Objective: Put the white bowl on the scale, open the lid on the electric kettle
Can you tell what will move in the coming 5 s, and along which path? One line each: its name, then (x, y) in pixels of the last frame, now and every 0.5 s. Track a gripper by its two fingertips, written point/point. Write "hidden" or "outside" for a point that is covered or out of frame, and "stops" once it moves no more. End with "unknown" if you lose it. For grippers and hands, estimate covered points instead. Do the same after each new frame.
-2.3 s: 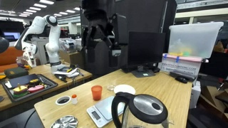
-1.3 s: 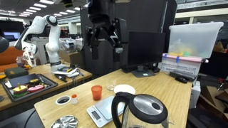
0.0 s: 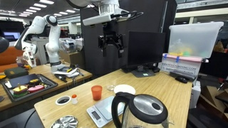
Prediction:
gripper: (119, 58)/(106, 57) (123, 59)/(111, 58) (129, 68)/(119, 66) (130, 78)/(120, 75) (130, 80)/(120, 77) (126, 85)/(118, 81) (132, 90)/(124, 85) (135, 96)/(127, 91) (134, 98)/(127, 93) (131, 98)/(129, 97) (132, 96)/(130, 95)

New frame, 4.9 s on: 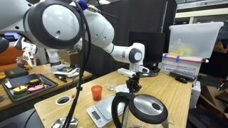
white bowl: (125, 91) (125, 90) (126, 89) (128, 88) (131, 86) (129, 87) (117, 92) (107, 95) (105, 98) (107, 99) (107, 99)
gripper: (132, 97)/(130, 95) (133, 96)/(131, 95) (132, 91)/(131, 90) (133, 87)/(133, 87) (137, 84)/(136, 84) (135, 86)/(135, 85) (125, 92)/(124, 91) (114, 97)/(113, 96) (112, 99)/(111, 98) (114, 100)/(113, 99) (118, 106)/(114, 99)

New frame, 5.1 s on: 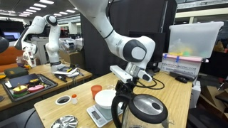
black and silver kettle lid: (148, 107) (148, 107) (148, 107) (148, 107) (148, 107) (148, 107) (148, 107) (148, 107) (148, 107) (147, 102) (144, 92)
gripper: (121, 108)/(116, 100) (131, 99)/(121, 91) (127, 79)/(116, 74) (124, 75)/(112, 71) (122, 76)/(117, 75) (124, 81)/(124, 81) (123, 81)/(123, 81) (118, 83)/(118, 83) (117, 89)/(117, 89) (117, 92)/(117, 92) (116, 95)/(116, 95)

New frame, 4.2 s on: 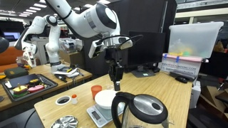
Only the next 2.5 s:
black and silver kettle lid: (148, 107) (146, 98) (143, 88) (144, 84) stops
gripper: (117, 91)/(117, 91) (117, 92)/(117, 92) (115, 100)/(115, 100) (116, 101)/(116, 101) (117, 90)/(117, 90) (116, 87)/(110, 85)

